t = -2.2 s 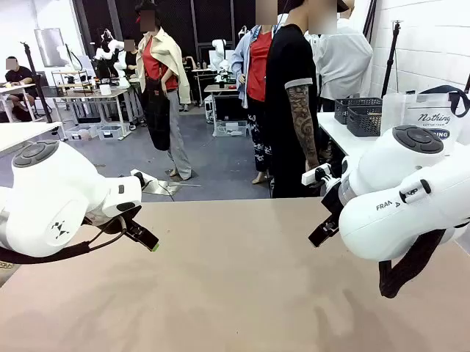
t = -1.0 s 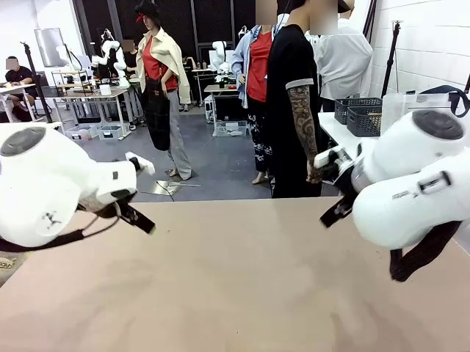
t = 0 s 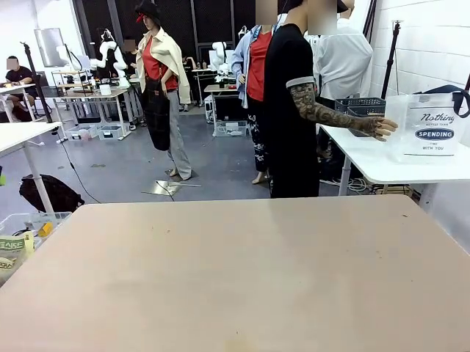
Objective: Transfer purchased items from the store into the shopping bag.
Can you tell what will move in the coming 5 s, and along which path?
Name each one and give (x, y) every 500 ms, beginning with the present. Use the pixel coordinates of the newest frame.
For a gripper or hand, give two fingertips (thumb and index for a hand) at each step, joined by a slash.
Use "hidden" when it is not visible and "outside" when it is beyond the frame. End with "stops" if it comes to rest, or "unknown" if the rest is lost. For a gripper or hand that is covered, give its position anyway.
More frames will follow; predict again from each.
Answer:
white shopping bag with blue handles: (427, 126) (393, 123) (347, 108) (280, 132) (252, 171) (234, 211) (231, 219) stops
hand (tattooed) on the left: (390, 120)/(397, 126) (354, 115)/(360, 120) (304, 106)/(309, 110) (248, 117)/(252, 122) (236, 140)/(235, 148) (233, 164)/(228, 175) (225, 172)/(217, 181) (203, 183)/(198, 192) (199, 184)/(194, 194) (205, 184)/(200, 194) (245, 188)/(239, 198)
hand on the right: outside outside (309, 157)/(316, 164) (304, 176)/(308, 182) (304, 187)/(308, 194) (308, 196)/(312, 204) (299, 196)/(303, 205) (288, 195)/(292, 204) (286, 195)/(290, 204) (286, 194)/(289, 203) outside
robot's left gripper: (2, 182)/outside (3, 186)/outside outside outside outside outside outside outside (70, 143)/(37, 135) (140, 139)/(114, 129) (140, 136)/(112, 130)
robot's right gripper: outside outside outside outside outside outside outside outside outside (409, 111)/(373, 122) (415, 105)/(378, 115)

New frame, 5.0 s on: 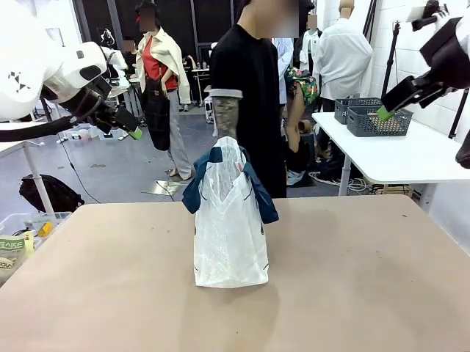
white shopping bag with blue handles: (231, 219) (231, 219) (231, 219) (231, 219) (231, 219) (230, 218) (229, 217) (229, 214) (219, 213) (207, 217) (207, 219)
dark gray plastic basket: (379, 121) (379, 121) (379, 121) (379, 121) (380, 121) (370, 129) (352, 143) (342, 164) (354, 203) (362, 227) (362, 227)
brown spiral notebook: (380, 121) (380, 121) (380, 121) (380, 121) (381, 121) (372, 129) (355, 142) (344, 164) (356, 208) (364, 233) (364, 233)
hand (tattooed) on the left: (245, 188)/(239, 198) (318, 156)/(317, 164) (368, 123)/(371, 129) (388, 117)/(393, 125) (390, 117)/(395, 128) (369, 125)/(372, 135) (333, 139)/(333, 149) (305, 157)/(304, 168) (310, 181)/(309, 203) (314, 191)/(309, 220) (312, 182)/(300, 208)
hand on the right: outside outside outside outside outside outside outside (360, 142)/(368, 143) (379, 180)/(390, 179) (389, 197)/(401, 200) (389, 182)/(397, 197)
robot's left gripper: (140, 136)/(112, 130) (196, 123)/(171, 119) (216, 133)/(193, 131) (217, 139)/(195, 138) (221, 143)/(198, 143) (226, 149)/(205, 149) (223, 152)/(210, 153) (213, 155)/(211, 155) (177, 148)/(177, 148) (150, 163)/(149, 163) (151, 166)/(151, 166)
robot's right gripper: (415, 105)/(378, 115) (318, 108)/(284, 113) (263, 137)/(231, 137) (258, 155)/(226, 152) (257, 171)/(225, 170) (259, 173)/(229, 173) (253, 174)/(237, 175) (249, 174)/(248, 174) (259, 169)/(259, 169) stops

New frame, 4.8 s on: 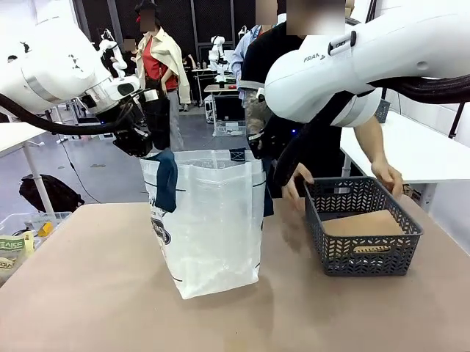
brown spiral notebook: (364, 233) (364, 233) (364, 233) (365, 232) (365, 232) (353, 186) (242, 94) (232, 149) (223, 205) (213, 260) (213, 260)
black stapler: hidden hidden hidden hidden hidden (359, 225) (359, 225) (359, 225) (359, 225) (359, 225) (357, 201)
hand (tattooed) on the left: (312, 182)/(300, 208) outside outside outside (347, 221)/(351, 236) (340, 167)/(348, 186) (231, 82)/(241, 94) (245, 95)/(253, 107) (259, 109)/(265, 119) (273, 122)/(278, 132) (300, 159)/(306, 167)
hand on the right: (389, 182)/(397, 197) outside outside outside (337, 180)/(340, 189) (337, 181)/(341, 191) (335, 185)/(340, 194) (335, 185)/(340, 194) (334, 185)/(340, 194) (334, 185)/(340, 194) (341, 173)/(346, 185)

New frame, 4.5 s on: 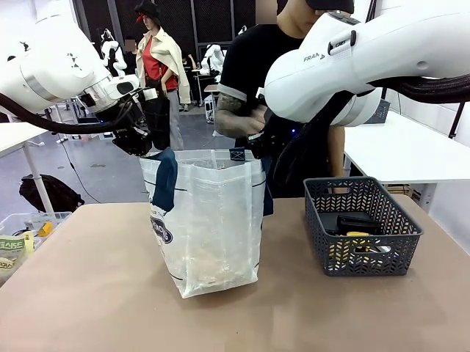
black stapler: (359, 225) (357, 201) (356, 176) (354, 152) (352, 154) (355, 154) (352, 153) (352, 155) (327, 147) hidden hidden
yellow and black screwdriver: (356, 249) (356, 249) (356, 249) (356, 249) (358, 223) (356, 177) (348, 153) (350, 157) (323, 147) hidden hidden
black pen: (342, 233) (342, 233) (342, 233) (342, 233) (341, 225) (341, 225) (341, 225) (347, 157) (325, 145) hidden hidden
yellow tape measure: (358, 239) (358, 239) (358, 239) (358, 239) (368, 231) (368, 230) (368, 230) (359, 227) stops
hand (tattooed) on the left: (273, 122)/(278, 132) (300, 159)/(306, 167) (327, 196)/(335, 201) (354, 233)/(364, 236) (352, 218)/(354, 224) (347, 194)/(346, 199) (339, 224)/(349, 224) (347, 158)/(350, 169) (330, 153)/(333, 171) (249, 165)/(241, 176) (223, 152)/(211, 163)
hand on the right: (334, 185)/(340, 194) (341, 173)/(346, 185) (349, 161)/(351, 176) (356, 150)/(357, 166) (355, 150)/(355, 168) (355, 150)/(357, 169) (350, 152)/(354, 168) (352, 153)/(356, 169) (357, 131)/(342, 169) (343, 132)/(332, 162) (344, 135)/(332, 159)

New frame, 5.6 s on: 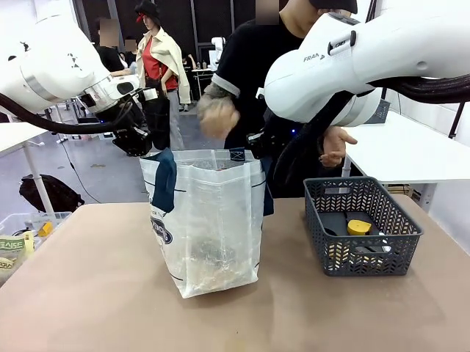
black scissors: (347, 239) (347, 239) (358, 214) (371, 150) (365, 153) (367, 159) (368, 155) (363, 155) hidden (207, 139) hidden
small clear tape dispenser: (338, 252) (338, 252) (338, 252) (338, 252) (342, 230) (355, 158) (356, 154) (355, 156) hidden hidden hidden
yellow tape measure: (359, 227) (359, 227) (359, 227) (359, 227) (359, 227) (359, 227) (354, 199) (347, 158) hidden (197, 132) (194, 182)
hand (tattooed) on the left: (237, 117)/(228, 132) (316, 212)/(323, 217) (346, 204)/(344, 215) (355, 168)/(365, 176) (342, 225)/(352, 229) (355, 184)/(368, 188) (350, 199)/(366, 206) (334, 153)/(342, 166) (302, 146)/(306, 157) (234, 136)/(225, 149) (256, 141)/(247, 154)
hand on the right: (357, 142)/(341, 161) (362, 142)/(347, 156) (360, 143)/(350, 158) (367, 137)/(359, 159) (350, 145)/(357, 163) (359, 144)/(358, 167) (358, 143)/(360, 165) (345, 149)/(346, 166) (327, 151)/(312, 163) (324, 155)/(305, 169) (324, 152)/(308, 170)

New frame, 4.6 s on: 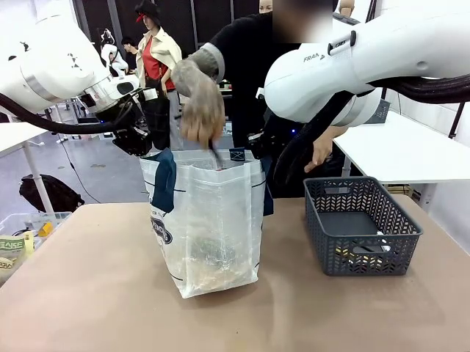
yellow tape measure: (197, 132) (193, 195) (189, 257) (189, 270) stops
yellow utility knife: (358, 257) (358, 257) (358, 257) (360, 254) (358, 249) (355, 244) (365, 235) (321, 183) (241, 104) (206, 166) hidden
white marker with blue cap: (383, 243) (383, 243) (383, 243) (383, 243) (382, 243) (382, 243) hidden hidden (248, 103) hidden hidden
hand (tattooed) on the left: (219, 134)/(207, 147) (266, 143)/(257, 156) (313, 151)/(307, 164) (360, 239)/(371, 242) (351, 249)/(363, 251) (348, 246)/(361, 249) (357, 236)/(369, 240) (320, 183)/(328, 190) (254, 101)/(253, 112) (213, 168)/(203, 177) (220, 169)/(210, 180)
hand on the right: (324, 155)/(305, 171) (324, 151)/(309, 170) (324, 147)/(312, 170) (327, 144)/(325, 165) (337, 142)/(327, 165) (339, 143)/(328, 165) (341, 144)/(330, 164) (334, 146)/(323, 166) (320, 151)/(310, 170) (314, 150)/(305, 169) (307, 151)/(298, 169)

